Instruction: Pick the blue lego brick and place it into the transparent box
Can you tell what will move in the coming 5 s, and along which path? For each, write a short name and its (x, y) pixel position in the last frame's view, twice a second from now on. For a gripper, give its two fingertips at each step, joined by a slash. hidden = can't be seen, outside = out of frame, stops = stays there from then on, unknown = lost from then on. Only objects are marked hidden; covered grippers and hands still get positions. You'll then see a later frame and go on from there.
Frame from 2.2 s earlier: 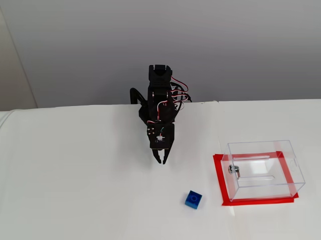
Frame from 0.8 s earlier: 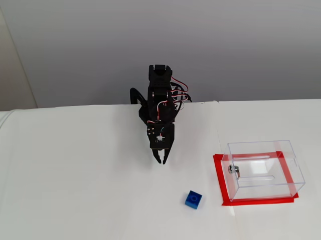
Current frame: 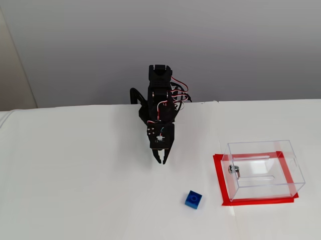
black robot gripper: (160, 163)/(164, 164) (160, 163)/(164, 164) (160, 163)/(164, 164) (160, 163)/(164, 164) (161, 163)/(164, 164) (162, 163)/(166, 164) (164, 163)/(168, 164) (166, 160)/(170, 161) (169, 154)/(173, 154) (172, 147)/(175, 147) (180, 148)/(183, 148)

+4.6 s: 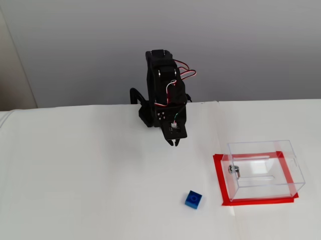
black robot gripper: (173, 145)/(176, 146) (182, 149)/(185, 149) (186, 160)/(189, 160) (187, 173)/(191, 172) (185, 181)/(188, 179) (179, 186)/(183, 182) (173, 199)/(183, 185) (181, 203)/(193, 185) (186, 205)/(199, 186) (186, 208)/(200, 189) (187, 210)/(199, 192)

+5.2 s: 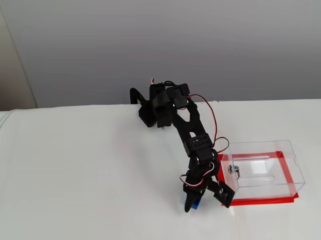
blue lego brick: (194, 200) (194, 199) (194, 199) (194, 199) (194, 199) (203, 190) (207, 169) (218, 155) (248, 152) (264, 154) (263, 156)
black robot gripper: (187, 211)/(198, 193) (188, 210)/(198, 193) (190, 208)/(198, 193) (191, 206)/(198, 194) (191, 206)/(198, 194) (199, 197)/(207, 184) (200, 175)/(211, 163) (210, 161)/(223, 150) (242, 160)/(251, 146) (259, 163)/(266, 149) (260, 163)/(267, 150)

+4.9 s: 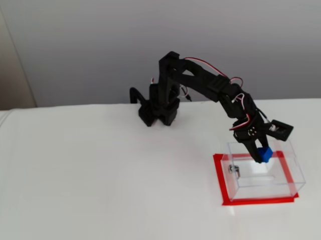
blue lego brick: (264, 154) (256, 163) (252, 167) stops
black robot gripper: (260, 163)/(267, 149) (260, 164)/(267, 151) (260, 164)/(267, 151) (263, 157)/(268, 151) (244, 152)/(248, 151) (210, 150)/(214, 149) (179, 149)/(183, 149) (165, 156)/(169, 156) (163, 164)/(167, 164) stops

